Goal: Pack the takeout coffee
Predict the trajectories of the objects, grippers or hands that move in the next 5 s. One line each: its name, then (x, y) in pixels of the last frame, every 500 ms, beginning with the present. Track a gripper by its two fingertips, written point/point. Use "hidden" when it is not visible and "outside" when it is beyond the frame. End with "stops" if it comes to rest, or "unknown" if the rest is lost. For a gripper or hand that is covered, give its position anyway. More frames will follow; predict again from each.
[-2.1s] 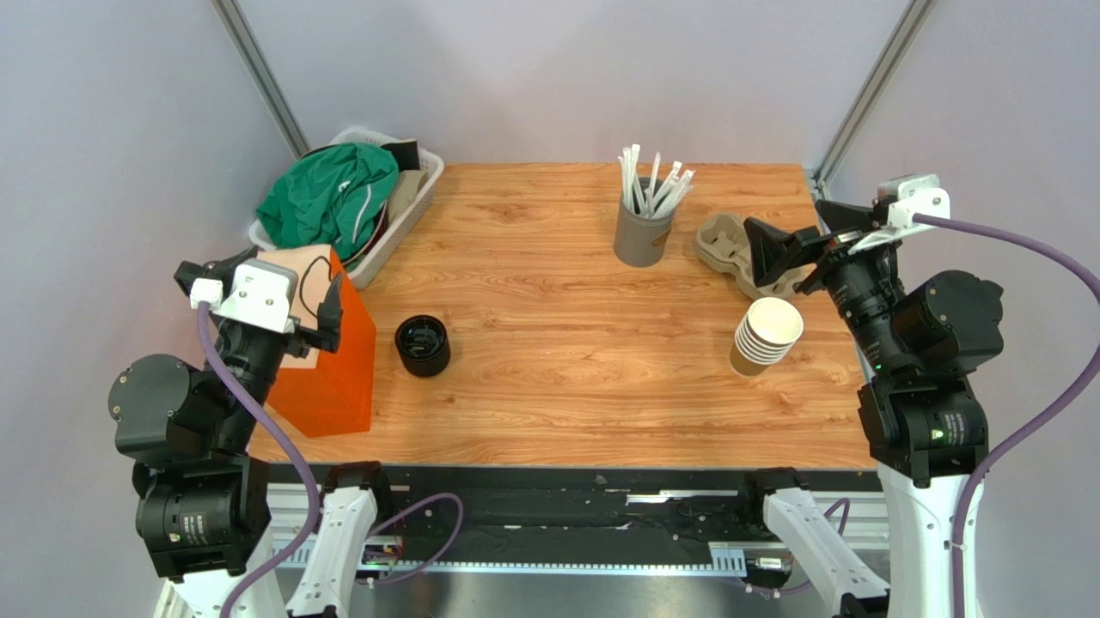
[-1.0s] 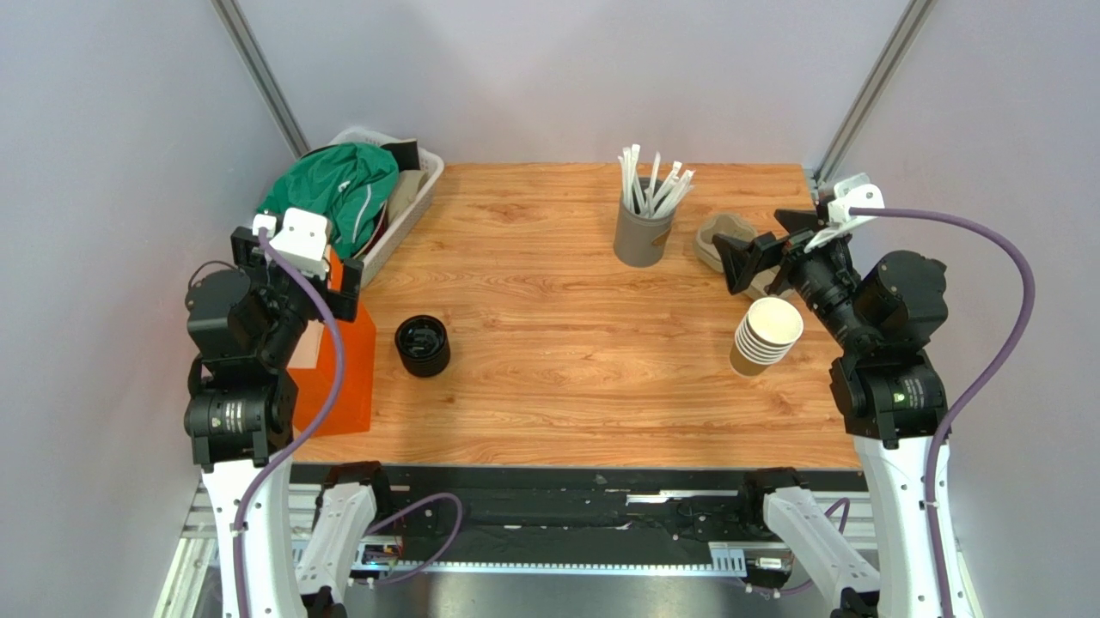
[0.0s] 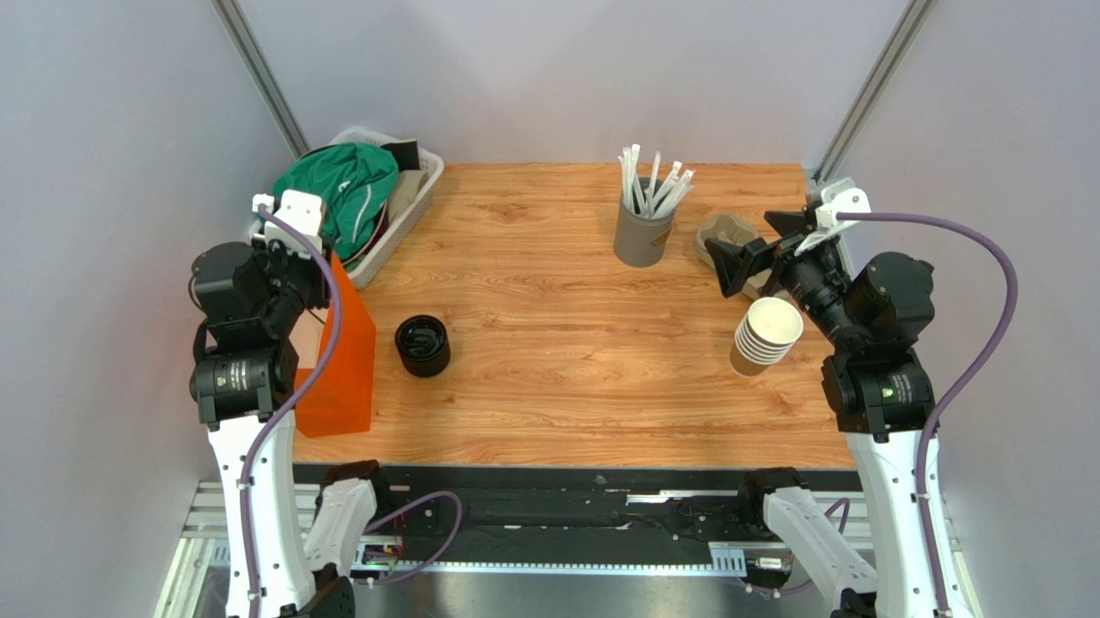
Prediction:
orange paper bag: (323, 347) (325, 344) (335, 328) (335, 292) (343, 252) (415, 274) (479, 276) (514, 281) (540, 286) (541, 277) (541, 276)
robot's left gripper: (307, 251)/(328, 256) (322, 257)/(322, 257) (310, 224)/(310, 224) (283, 185)/(283, 185) (296, 155)/(296, 155) (402, 158)/(402, 158) (485, 158)/(485, 158) (539, 171)/(539, 171) (579, 189)/(579, 189) (584, 185)/(614, 218) (534, 144)/(580, 189)
robot's right gripper: (708, 239)/(765, 213) (707, 238)/(763, 213) (703, 241)/(758, 214) (702, 241)/(756, 213) (701, 240)/(756, 214) (712, 232)/(770, 210) (726, 220)/(786, 204) (724, 222)/(784, 207) (725, 221)/(785, 207) (730, 219)/(791, 207) (740, 205)/(799, 206)

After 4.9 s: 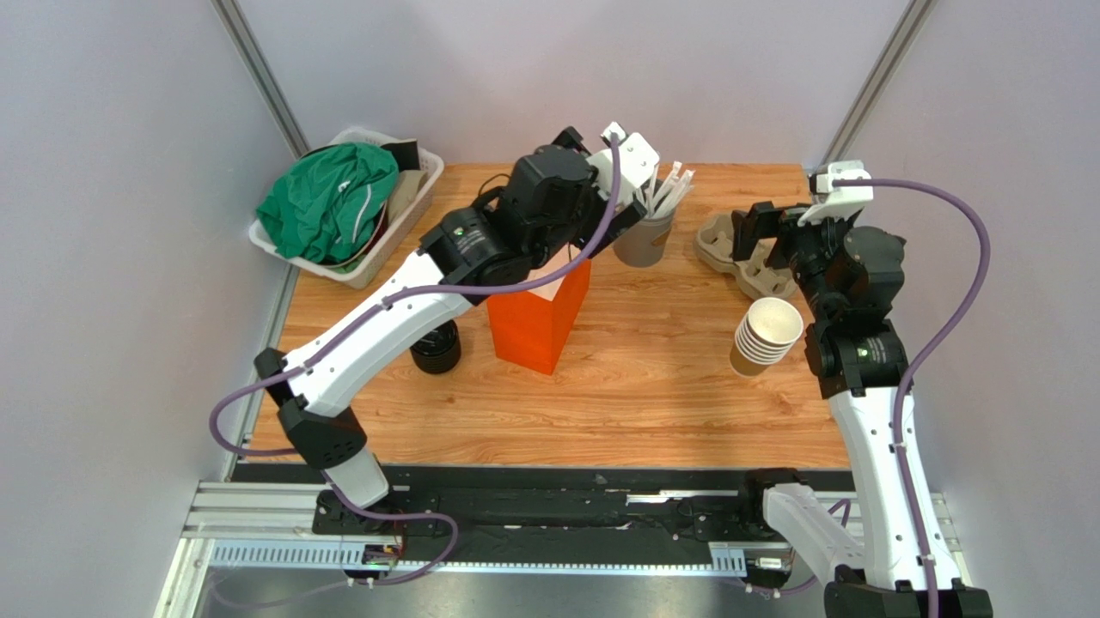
robot's left gripper: (569, 168)/(609, 211) (431, 159)/(486, 197) (432, 247)/(475, 288) (432, 247)/(476, 288) (436, 248)/(479, 290) (441, 251)/(483, 294) (445, 253)/(486, 295) (447, 254)/(488, 296) stops
robot's right gripper: (736, 212)/(796, 206) (733, 173)/(785, 183) (745, 215)/(781, 232) (740, 233)/(767, 248) (742, 242)/(766, 255) (748, 239)/(763, 245) (738, 232)/(761, 240) (744, 246)/(764, 253) (745, 249)/(768, 257) (740, 248)/(765, 258) (741, 247)/(760, 252)

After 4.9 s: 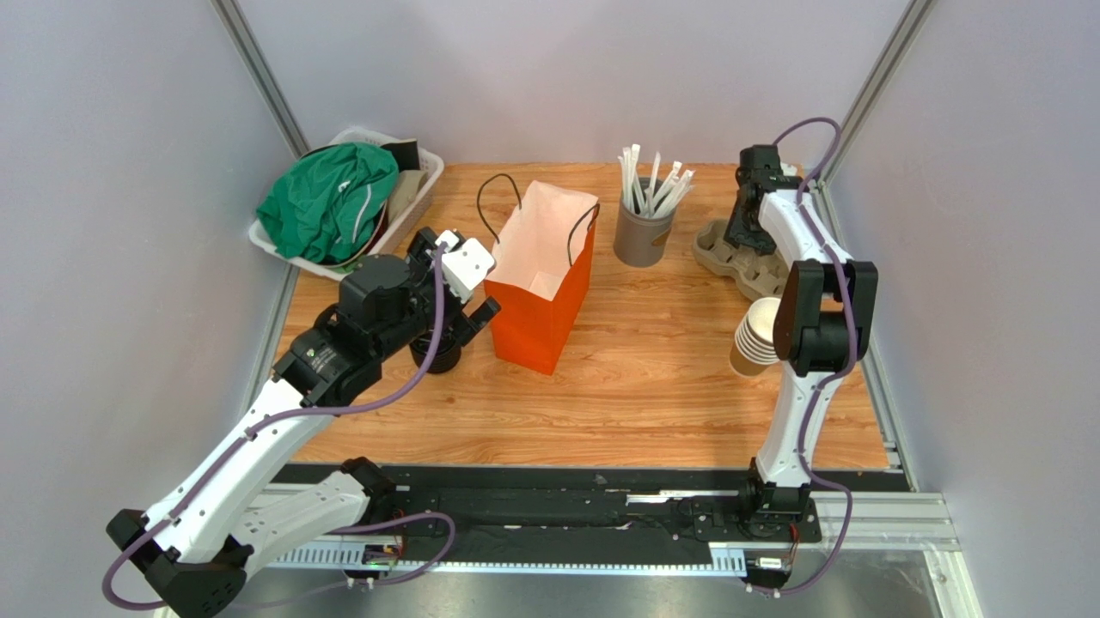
brown pulp cup carrier: (746, 258) (743, 254) (727, 236) (725, 229) (725, 230) (725, 230) (725, 230) (727, 229) (728, 226) (730, 221) (732, 208)
brown pulp cup carrier: (746, 261) (743, 259) (727, 241) stops
robot's right gripper: (741, 246)/(761, 252) (745, 244)/(755, 246) (729, 218)/(738, 218) (727, 214)/(736, 213) (724, 211)/(752, 209) (718, 231)/(744, 231) (721, 231)/(737, 232) (723, 231)/(735, 231) (725, 227)/(740, 227) (726, 224)/(738, 224) (730, 207)/(742, 208)

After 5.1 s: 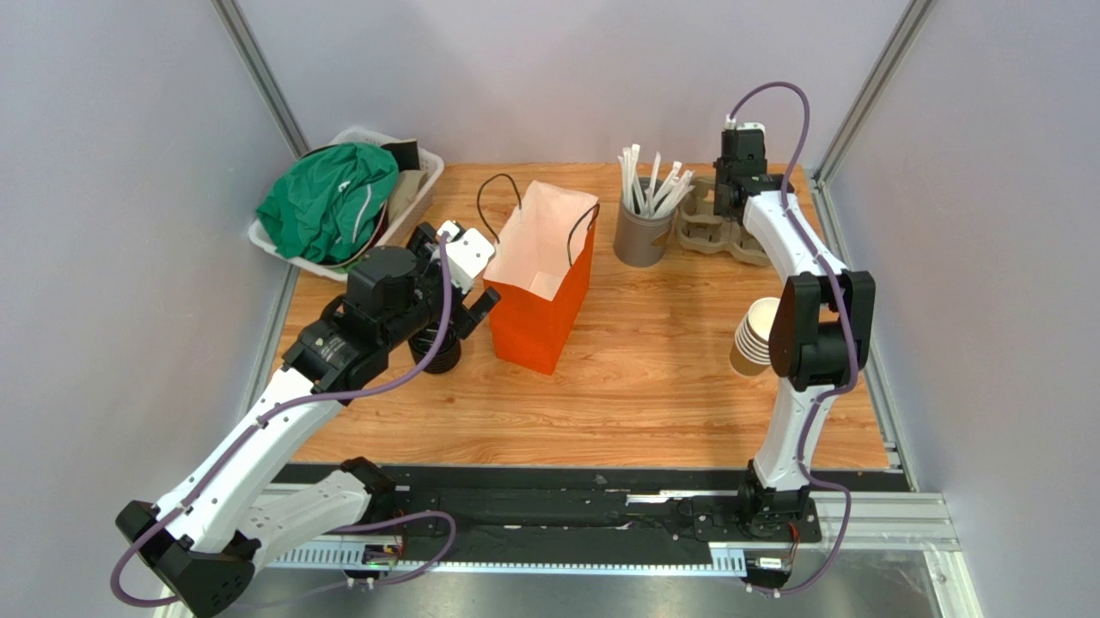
brown pulp cup carrier: (732, 206) (765, 218) (761, 221) (761, 223) (761, 222) (772, 179) (711, 131) (638, 132) (594, 146) (571, 183) (569, 178)
robot's left gripper: (448, 254)/(489, 294) (448, 254)/(488, 294) (448, 254)/(488, 294) (448, 254)/(489, 294) (449, 254)/(489, 294) (438, 239)/(480, 278) (413, 183)/(463, 224) (436, 176)/(481, 211) (462, 171)/(504, 203) (461, 175)/(494, 197) (467, 184)/(491, 200)
robot's right gripper: (731, 207)/(743, 208) (765, 222)/(777, 223) (760, 226)/(772, 228) (752, 231)/(774, 234) (756, 232)/(771, 234) (769, 199)/(785, 201) (717, 126)/(734, 122) (641, 133)/(657, 122) (593, 157)/(606, 144) (578, 192)/(589, 178) (576, 191)/(587, 176)

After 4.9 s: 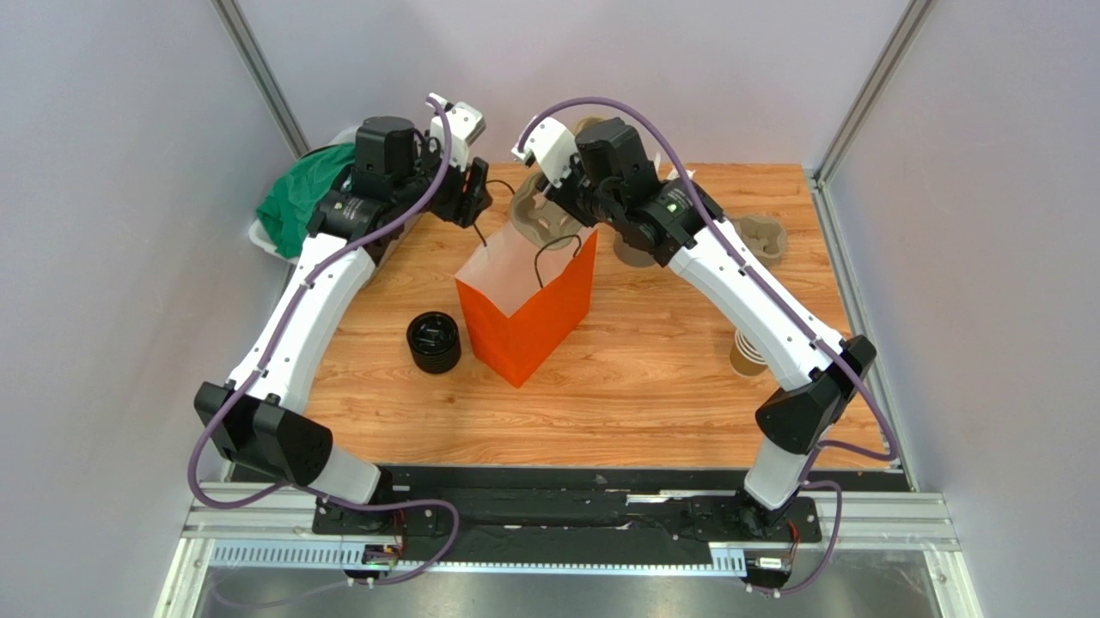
brown pulp cup carrier: (566, 182) (593, 150) (573, 159) (551, 194) (537, 217) (534, 216) (537, 202) (545, 185) (545, 202) (537, 219) (532, 236)
robot's right gripper: (573, 195)/(584, 180) (592, 161)/(606, 147) (572, 171)/(587, 159) (553, 204)/(567, 192) (540, 229)/(553, 216) (539, 221)/(552, 208) (542, 216)/(555, 203) (549, 197)/(563, 184) (545, 208)/(559, 197) (535, 230)/(548, 217) (533, 250)/(544, 237)

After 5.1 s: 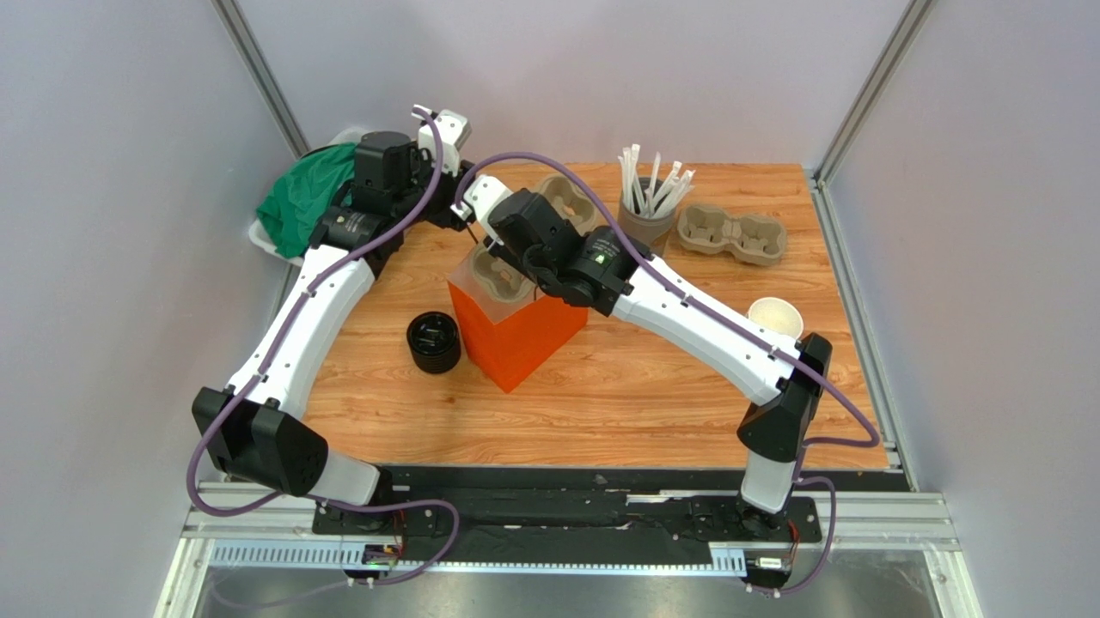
orange paper bag: (521, 299) (519, 300) (517, 303) (517, 305) (517, 309) (515, 312) (510, 314) stops
brown pulp cup carrier: (531, 239) (524, 251) (519, 264) (519, 274) (519, 277) (517, 280) (515, 284) (513, 287) (511, 292) stops
robot's right gripper: (533, 252)/(544, 238) (526, 263)/(536, 249) (516, 273)/(527, 259) (523, 289)/(534, 276) (524, 287)/(535, 274) (518, 297)/(528, 283) (515, 304)/(523, 289) (516, 302)/(523, 287) (511, 313)/(518, 297) stops

